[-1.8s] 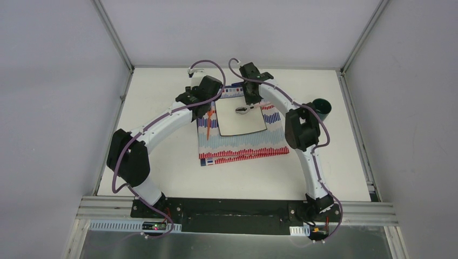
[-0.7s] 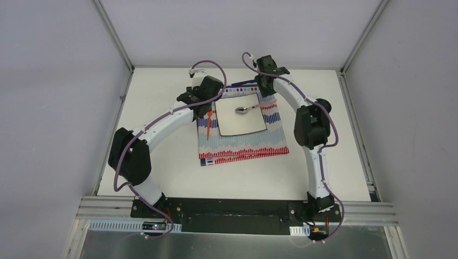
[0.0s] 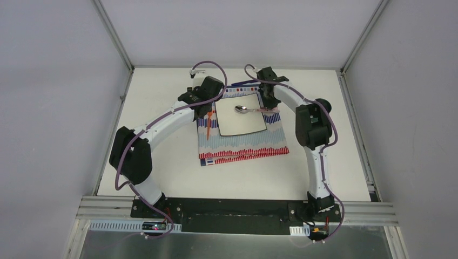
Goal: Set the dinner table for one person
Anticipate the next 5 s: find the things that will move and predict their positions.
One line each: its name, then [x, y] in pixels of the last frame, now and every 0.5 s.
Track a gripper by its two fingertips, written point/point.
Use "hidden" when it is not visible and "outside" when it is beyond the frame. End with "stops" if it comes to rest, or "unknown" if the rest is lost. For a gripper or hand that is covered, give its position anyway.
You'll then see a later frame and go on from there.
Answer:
pink-handled metal spoon: [255, 110] [255, 111] [255, 112] [255, 112] [255, 111] [258, 110] [262, 109] [264, 109] [271, 111] stops
robot's right gripper: [271, 108]/[271, 108] [273, 111]/[276, 110] [267, 100]/[273, 99] [262, 111]/[269, 109] [261, 114]/[268, 113] [259, 115]/[263, 114] [263, 113]/[263, 113] [264, 114]/[264, 113] [276, 117]/[276, 117] [275, 119]/[276, 119] [273, 119]/[278, 118]

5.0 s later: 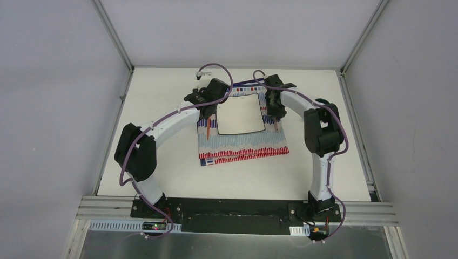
robot's left gripper: [204, 107]/[207, 108] [204, 106]/[207, 107] [204, 105]/[208, 105] [206, 96]/[211, 97] [206, 100]/[211, 101] [204, 106]/[209, 108] stops
robot's right gripper: [273, 119]/[278, 118] [272, 106]/[278, 105] [250, 88]/[256, 89] [246, 85]/[252, 88] [246, 78]/[247, 78] [245, 81]/[245, 81] [247, 83]/[247, 83] [247, 81]/[247, 81] [248, 66]/[248, 66] [250, 74]/[250, 74] [253, 77]/[253, 77]

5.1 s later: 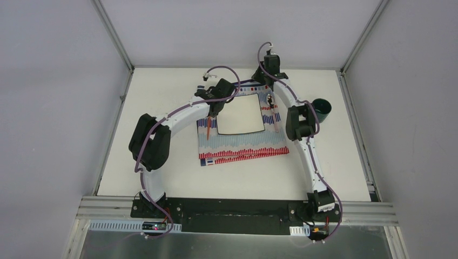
robot's left gripper: [204, 109]/[207, 110] [204, 109]/[208, 111] [207, 105]/[207, 105] [208, 102]/[208, 102] [209, 110]/[209, 110] [208, 118]/[208, 118] [208, 123]/[208, 123] [209, 122]/[209, 122] [209, 123]/[209, 123] [209, 125]/[209, 125] [208, 129]/[208, 129]
robot's right gripper: [254, 77]/[254, 77] [256, 79]/[256, 79] [259, 80]/[259, 80] [259, 80]/[259, 80] [260, 84]/[260, 84] [264, 82]/[264, 82] [267, 91]/[267, 91] [267, 115]/[267, 115] [266, 119]/[266, 119] [264, 125]/[264, 125] [259, 136]/[259, 136]

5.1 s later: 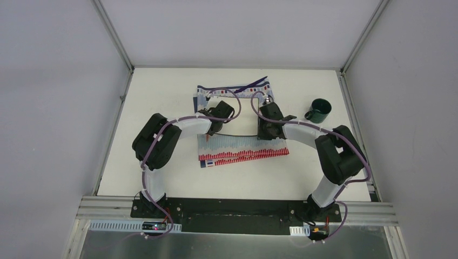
pink-handled metal spoon: [270, 113] [270, 113] [270, 115] [267, 118] [267, 119] [267, 119] [267, 119] [267, 119] [267, 119] [267, 123] [267, 124]
white square plate: [237, 117] [237, 117] [236, 120] [238, 126] [239, 127] [238, 128] [236, 128] [236, 128] [238, 128] [237, 130] [236, 131]
dark blue knife: [250, 85] [250, 85] [249, 87] [247, 91] stops
striped cloth placemat: [239, 125] [239, 125] [238, 127] [236, 130] [235, 132] stops
robot's left gripper: [207, 130]/[207, 130] [207, 131]/[207, 131] [207, 134]/[207, 134] [206, 145]/[206, 145] [205, 152]/[205, 152] [208, 150]/[208, 150] [214, 148]/[214, 148] [209, 150]/[209, 150] [208, 153]/[208, 153] [202, 157]/[202, 157] [199, 159]/[199, 159]
robot's right gripper: [258, 138]/[258, 138] [258, 138]/[258, 138] [255, 144]/[255, 144] [246, 159]/[246, 159] [241, 165]/[241, 165] [252, 160]/[252, 160] [265, 150]/[265, 150] [259, 148]/[259, 148] [248, 156]/[248, 156] [242, 167]/[242, 167] [240, 173]/[240, 173]

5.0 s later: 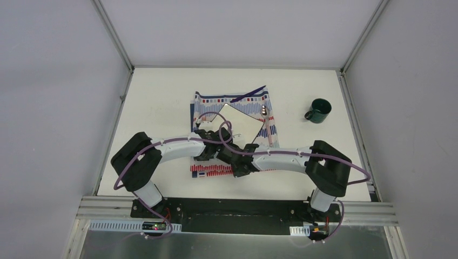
white square plate: [235, 131] [235, 131] [234, 131] [234, 131] [233, 131] [233, 131] [233, 131] [242, 142] [246, 145] stops
robot's left gripper: [199, 159]/[199, 159] [193, 161]/[193, 161] [205, 135]/[205, 135] [210, 111]/[210, 111] [211, 121]/[211, 121] [208, 122]/[208, 122] [208, 124]/[208, 124] [207, 127]/[207, 127] [207, 128]/[207, 128] [208, 126]/[208, 126] [210, 140]/[210, 140]
robot's right gripper: [240, 174]/[240, 174] [238, 178]/[238, 178] [238, 151]/[239, 151] [259, 119]/[261, 119] [259, 124]/[259, 124] [259, 130]/[259, 130] [259, 132]/[259, 132] [256, 124]/[256, 124] [254, 123]/[254, 123] [256, 124]/[256, 124] [259, 127]/[259, 127]

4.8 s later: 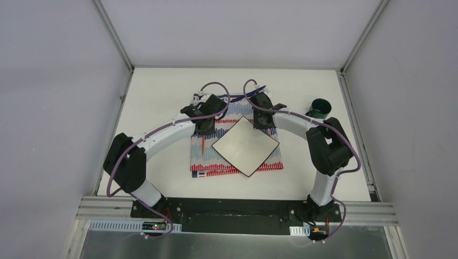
robot's left gripper: [210, 132]/[210, 132] [210, 146]/[210, 146] [214, 150]/[214, 150] [215, 149]/[215, 149] [215, 143]/[215, 143] [222, 150]/[222, 150] [221, 160]/[221, 160] [223, 159]/[223, 159] [220, 152]/[220, 152] [218, 146]/[218, 146] [216, 142]/[216, 142]

